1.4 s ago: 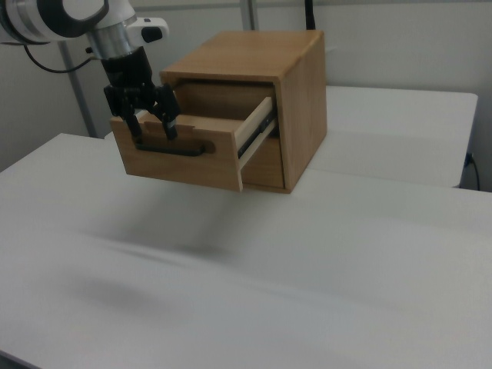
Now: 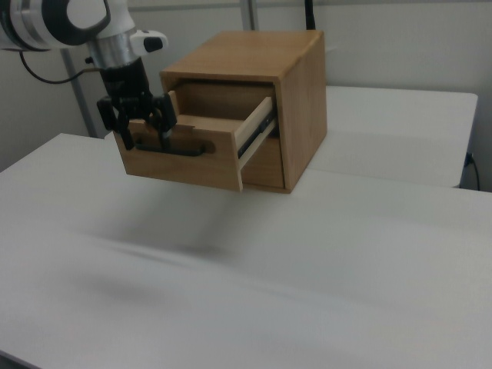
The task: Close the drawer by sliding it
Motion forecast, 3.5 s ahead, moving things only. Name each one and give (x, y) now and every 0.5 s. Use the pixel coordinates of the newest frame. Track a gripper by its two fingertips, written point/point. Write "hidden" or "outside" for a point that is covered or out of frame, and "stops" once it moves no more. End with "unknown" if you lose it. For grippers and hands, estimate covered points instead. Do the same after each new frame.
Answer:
wooden drawer with black handle: (194, 141) (199, 135) (204, 130) (214, 119) (222, 110) stops
gripper: (168, 147)/(133, 148) (152, 166)/(150, 165) (177, 148)/(177, 148) (207, 116)/(207, 116) (214, 115)/(214, 115) (216, 111)/(216, 110) (212, 105)/(212, 105) (152, 122)/(145, 116)

